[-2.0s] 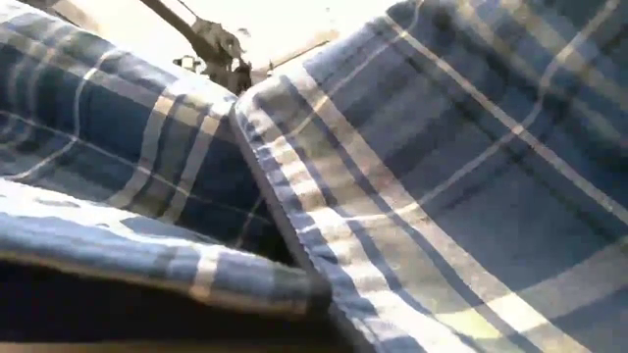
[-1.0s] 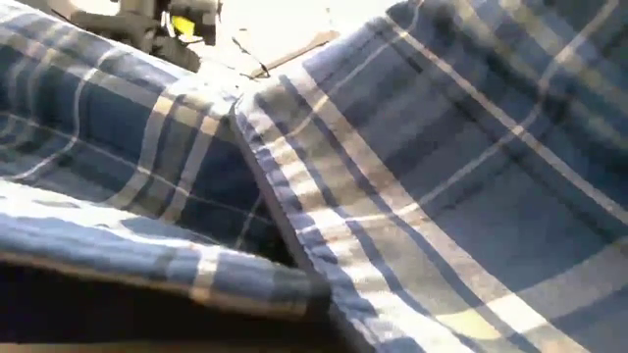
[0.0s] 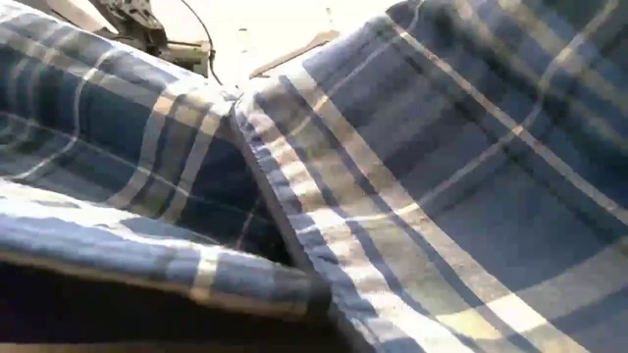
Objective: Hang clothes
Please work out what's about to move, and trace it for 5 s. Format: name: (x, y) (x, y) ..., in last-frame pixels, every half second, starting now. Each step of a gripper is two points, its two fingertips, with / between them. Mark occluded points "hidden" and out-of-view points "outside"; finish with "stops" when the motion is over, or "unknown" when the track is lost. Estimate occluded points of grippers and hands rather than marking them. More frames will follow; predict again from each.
gray clothes hanger: hidden hidden (200, 85) (219, 59) (248, 39) (286, 29) (312, 26) (324, 25) (331, 24) hidden (348, 34)
robot's left gripper: (128, 190)/(115, 189) (135, 206)/(119, 206) (157, 140)/(152, 138) (226, 55)/(225, 51) (267, 16)/(270, 12) outside outside outside outside (305, 33)/(309, 22) (262, 101)/(266, 94)
robot's right gripper: (424, 196)/(430, 210) (423, 195)/(430, 209) (411, 183)/(418, 197) (386, 149)/(391, 162) (362, 90)/(366, 101) (345, 42)/(350, 52) (344, 40)/(356, 45) (340, 51)/(348, 53) (346, 58)/(348, 59) (383, 50)/(384, 51) (424, 57)/(425, 58)

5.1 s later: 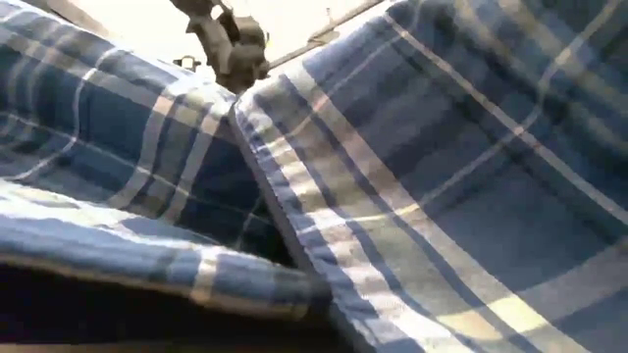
robot's left gripper: (252, 120)/(256, 114) (244, 184)/(247, 182) (240, 217)/(244, 216) (221, 206)/(221, 206) (201, 190)/(202, 190) (193, 210)/(197, 209) (213, 172)/(220, 168) (236, 199)/(245, 195) (245, 199)/(246, 198) (248, 176)/(249, 175) (238, 199)/(250, 194)
robot's right gripper: (423, 59)/(424, 59) (425, 59)/(427, 59) (426, 59)/(427, 60) (425, 59)/(427, 60) (426, 59)/(427, 60) (425, 59)/(427, 60) (427, 59)/(428, 59) (428, 60)/(429, 61) (433, 64)/(434, 64) (442, 66)/(444, 68) (439, 69)/(440, 71)

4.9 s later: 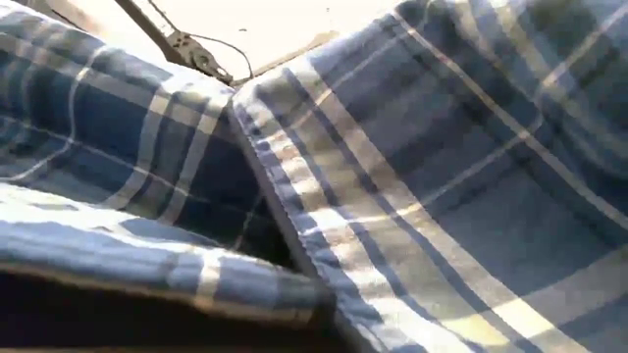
gray clothes hanger: hidden hidden hidden hidden (312, 71) (314, 75) (311, 76) (308, 78) (303, 86) (298, 93) (294, 89)
robot's left gripper: (241, 196)/(253, 189) (235, 207)/(246, 203) (239, 190)/(239, 190) (256, 135)/(256, 135) (262, 129)/(262, 129) (294, 91)/(294, 91) (318, 60)/(318, 59) (294, 50)/(297, 44) (251, 69)/(253, 64) (251, 103)/(251, 99) (281, 76)/(281, 67)
robot's right gripper: (441, 72)/(442, 73) (437, 67)/(438, 68) (441, 64)/(442, 66) (470, 78)/(470, 81) (477, 80)/(477, 83) (418, 114)/(418, 117) (374, 135)/(374, 137) (364, 128)/(364, 130) (363, 128)/(364, 130) (361, 125)/(361, 127) (359, 122)/(359, 123)

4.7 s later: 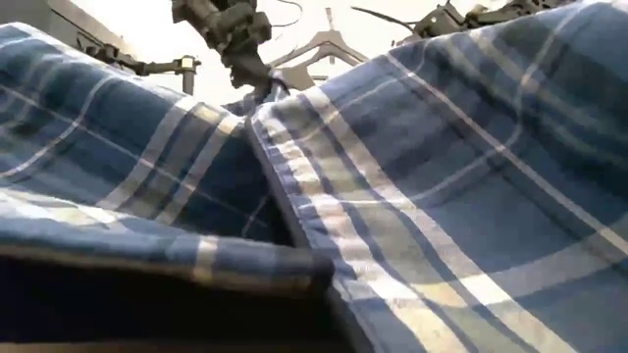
blue plaid shirt: (343, 178) (343, 178) (343, 177) (342, 176) (342, 176) (342, 176) (342, 176) (339, 169) (329, 154) (319, 140) (315, 134)
gray clothes hanger: (296, 96) (292, 83) (289, 71) (286, 60) (289, 58) (289, 58) (286, 58) (276, 64) (263, 78) hidden hidden
robot's left gripper: (277, 84)/(277, 76) (290, 67)/(289, 59) (277, 60)/(277, 58) (276, 46)/(276, 43) (279, 44)/(278, 41) (278, 44)/(278, 42) (275, 44)/(274, 41) (269, 50)/(269, 48) (256, 65)/(257, 64) (281, 57)/(282, 56) (292, 35)/(293, 33)
robot's right gripper: (362, 126)/(362, 127) (355, 115)/(355, 117) (356, 95)/(356, 103) (361, 140)/(371, 156) (319, 155)/(330, 174) (334, 165)/(343, 179) (357, 186)/(358, 187) (375, 177)/(375, 177) (368, 127)/(368, 127) (334, 34)/(334, 34) (338, 11)/(340, 25)

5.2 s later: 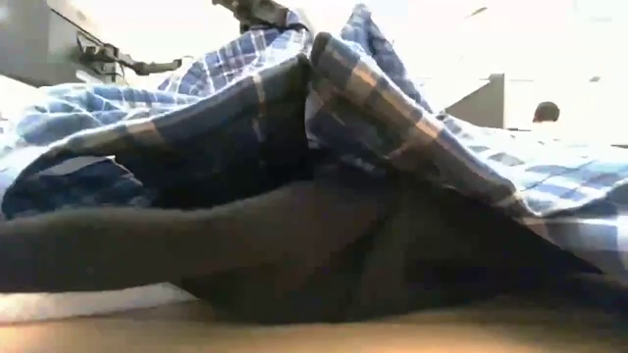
blue plaid shirt: (314, 131) (313, 127) (312, 124) (317, 125) (323, 127) (327, 125) (328, 119) (331, 118) (333, 119) (360, 109) (357, 110)
gray clothes hanger: hidden hidden (319, 22) (322, 22) (324, 23) (328, 23) (331, 22) (331, 25) (331, 28) (341, 24) (343, 36)
robot's left gripper: (290, 26)/(291, 25) (288, 15)/(289, 14) (288, 1)/outside outside (287, 8)/(287, 1) (275, 35)/(277, 31) (270, 31)/(273, 27) outside (243, 33)/(246, 30) (243, 23)/(248, 23) (241, 29)/(247, 29)
robot's right gripper: outside (390, 19)/(391, 30) (394, 32)/(393, 42) (353, 41)/(352, 49) (351, 42)/(350, 44) (378, 31)/(378, 32) (377, 35)/(377, 36) (374, 38)/(374, 40) (373, 37)/(373, 38) (378, 40)/(379, 41) (372, 32)/(373, 33)

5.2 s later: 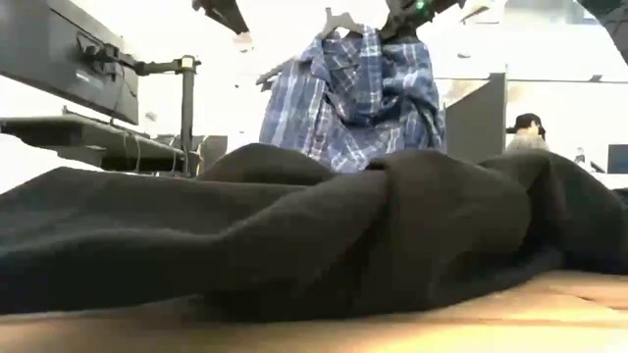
blue plaid shirt: (351, 112) (331, 116) (328, 113) (326, 120) (327, 120) (331, 118) (335, 117) (338, 116) (341, 115) (345, 114) (348, 113)
gray clothes hanger: (343, 43) (330, 51) (334, 46) (331, 57) (328, 57) (329, 56) (331, 55) stops
robot's left gripper: (242, 32)/(247, 31) (241, 34)/(246, 33) (240, 36)/(244, 35) (241, 36)/(244, 35) (239, 37)/(243, 37) (239, 35)/(245, 34) (283, 46)/(293, 41) (299, 77)/(309, 74) (307, 84)/(315, 81) (310, 89)/(310, 89) (297, 113)/(297, 113)
robot's right gripper: (369, 50)/(370, 51) (353, 58)/(354, 59) (353, 57)/(355, 58) (350, 69)/(352, 70) (348, 69)/(349, 71) (364, 48)/(369, 53) (400, 4)/(410, 12) (403, 21)/(413, 28) stops

